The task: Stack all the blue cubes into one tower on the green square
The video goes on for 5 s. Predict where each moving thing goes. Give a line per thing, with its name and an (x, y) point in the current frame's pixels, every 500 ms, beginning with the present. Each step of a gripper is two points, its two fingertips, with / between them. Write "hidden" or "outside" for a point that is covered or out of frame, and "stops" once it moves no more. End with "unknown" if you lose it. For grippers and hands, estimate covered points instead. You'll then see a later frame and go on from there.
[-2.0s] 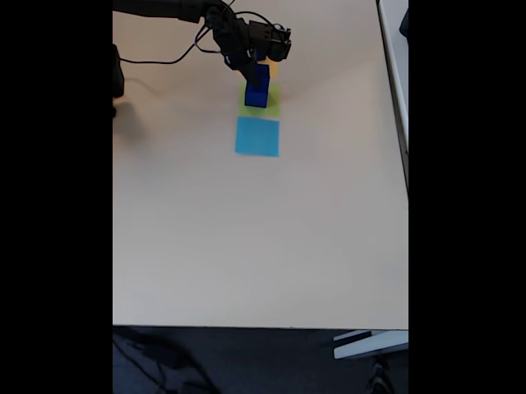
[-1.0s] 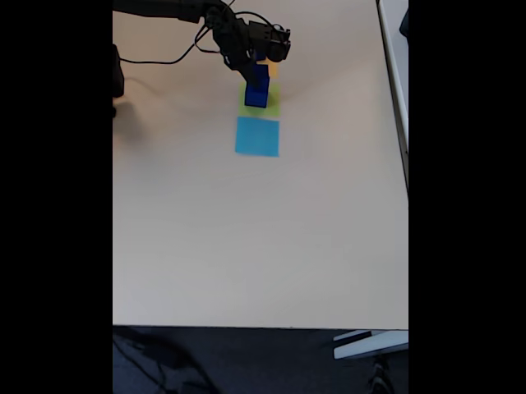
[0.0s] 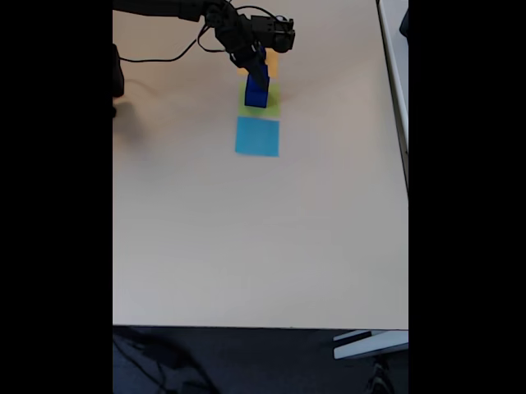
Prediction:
gripper: (266, 68)/(268, 89) (290, 50)/(300, 68) (283, 10)/(294, 29) (269, 25)/(277, 45) (266, 30)/(272, 49) (266, 39)/(272, 58) (264, 43)/(270, 61) (265, 45)/(270, 62) (265, 45)/(268, 55) (266, 44)/(268, 48) (268, 44)/(268, 46)

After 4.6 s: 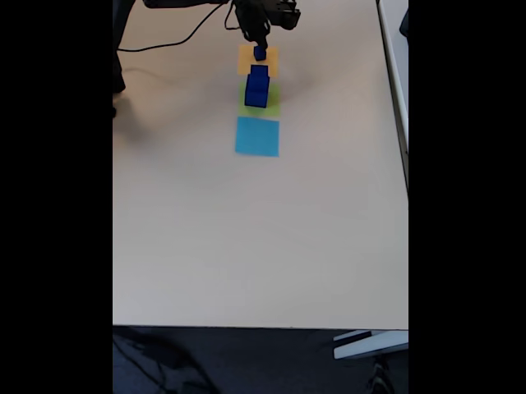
tiny blue cube: (261, 47) (261, 47) (261, 47) (262, 47) (262, 48) (264, 41) (274, 39) (271, 67) (269, 94) (266, 121) (264, 127)
gripper: (267, 44)/(267, 47) (268, 44)/(269, 46) (268, 45)/(269, 46) (268, 45)/(269, 47) (267, 47)/(268, 49) (268, 35)/(269, 37) (278, 35)/(279, 37) (272, 81)/(272, 83) (277, 101)/(278, 102) (272, 118)/(272, 119) (267, 126)/(267, 128)

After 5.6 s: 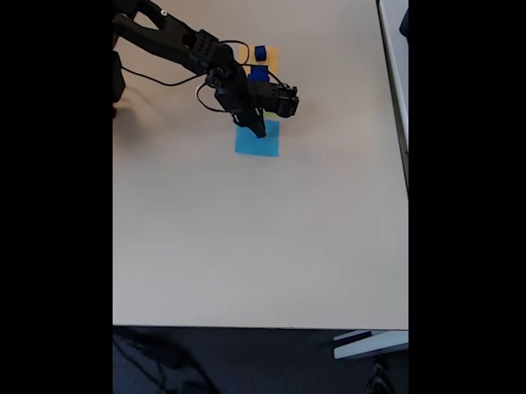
gripper: (266, 130)/(266, 132) (265, 130)/(265, 132) (267, 130)/(268, 139) (281, 105)/(284, 118) (273, 23)/(280, 39) (268, 16)/(275, 32) (265, 39)/(269, 56) (264, 44)/(268, 61) (262, 47)/(266, 62) (262, 50)/(263, 56) (265, 54)/(267, 59)

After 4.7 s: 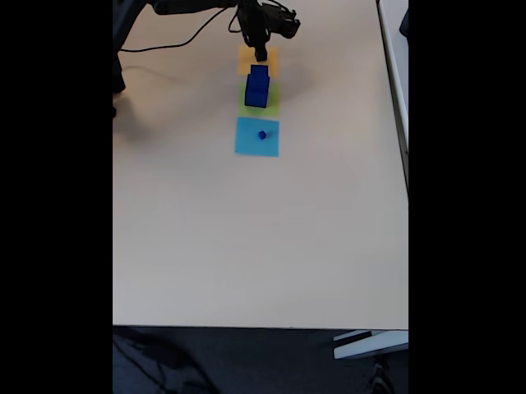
small blue cube: (261, 53) (263, 48) (265, 43) (265, 44) (264, 54) (262, 59) (263, 61) stops
gripper: (263, 52)/(264, 57) (263, 43)/(265, 49) (264, 34)/(266, 40) (264, 43)/(266, 49) (265, 53)/(266, 59) (263, 57)/(264, 62) stops

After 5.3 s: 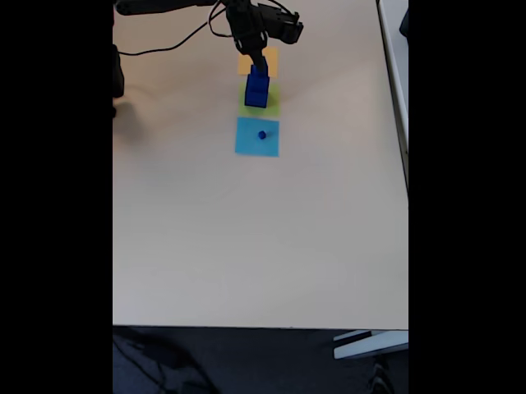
gripper: (261, 62)/(263, 67) (262, 62)/(263, 68) (261, 63)/(263, 69) (262, 63)/(264, 70) (262, 64)/(265, 76) (276, 50)/(281, 65) (284, 45)/(291, 59) (276, 83)/(280, 97) (266, 101)/(269, 114) (265, 111)/(269, 122) (264, 122)/(266, 133)

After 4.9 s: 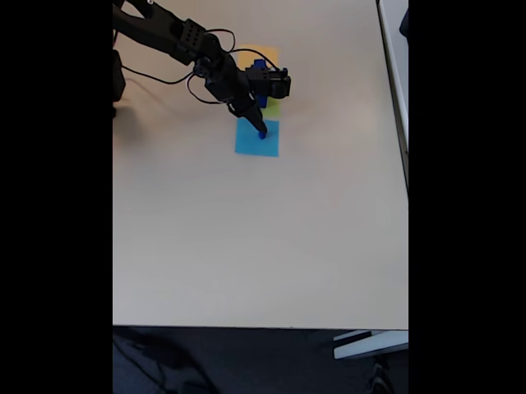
tiny blue cube: (262, 135) (262, 135) (262, 135) (261, 133) (256, 129) (255, 111) (259, 86) (263, 61) (264, 53) (263, 56) (262, 58)
gripper: (264, 120)/(267, 130) (261, 130)/(264, 140) (261, 132)/(263, 138) (262, 132)/(262, 134) (258, 130)/(258, 131) (253, 112)/(253, 114) (262, 57)/(262, 58) (267, 56)/(267, 58) (264, 53)/(265, 55) (265, 56)/(265, 58) (263, 61)/(263, 63)

